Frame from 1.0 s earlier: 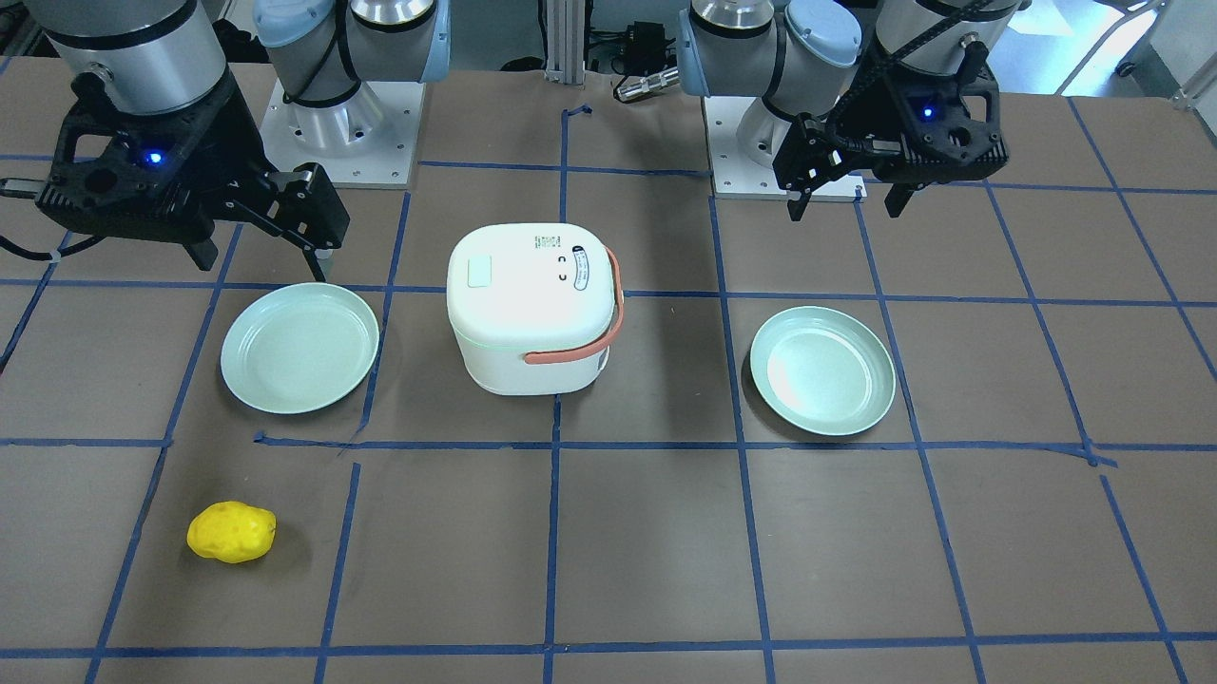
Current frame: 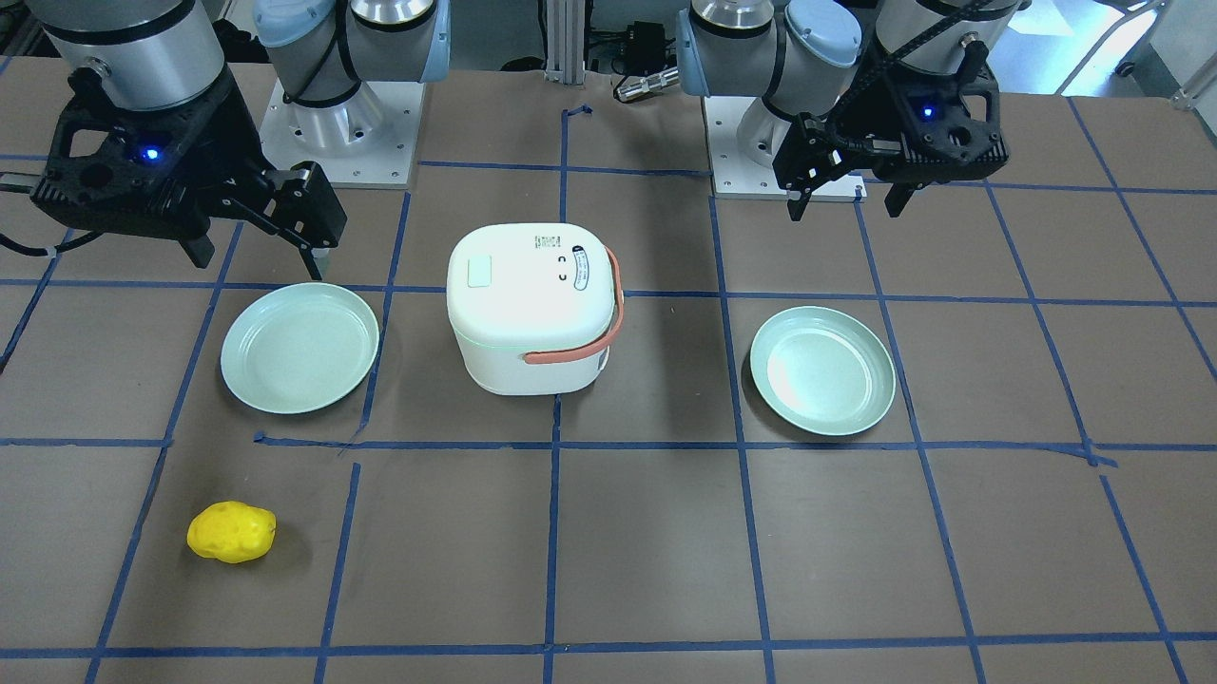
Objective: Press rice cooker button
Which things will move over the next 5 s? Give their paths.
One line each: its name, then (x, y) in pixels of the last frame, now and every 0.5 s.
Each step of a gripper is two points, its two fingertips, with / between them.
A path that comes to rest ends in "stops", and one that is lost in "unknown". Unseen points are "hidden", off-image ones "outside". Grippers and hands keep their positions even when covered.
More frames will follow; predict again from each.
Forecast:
robot's right gripper: (316, 272)/(210, 259) (316, 272)/(210, 259) (318, 269)/(262, 263) (390, 257)/(390, 257) (448, 269)/(448, 269) (472, 277)/(472, 277) (476, 277)/(476, 277) (475, 280)/(472, 280) (468, 282)/(394, 276) (364, 287)/(262, 280) (330, 288)/(225, 285)

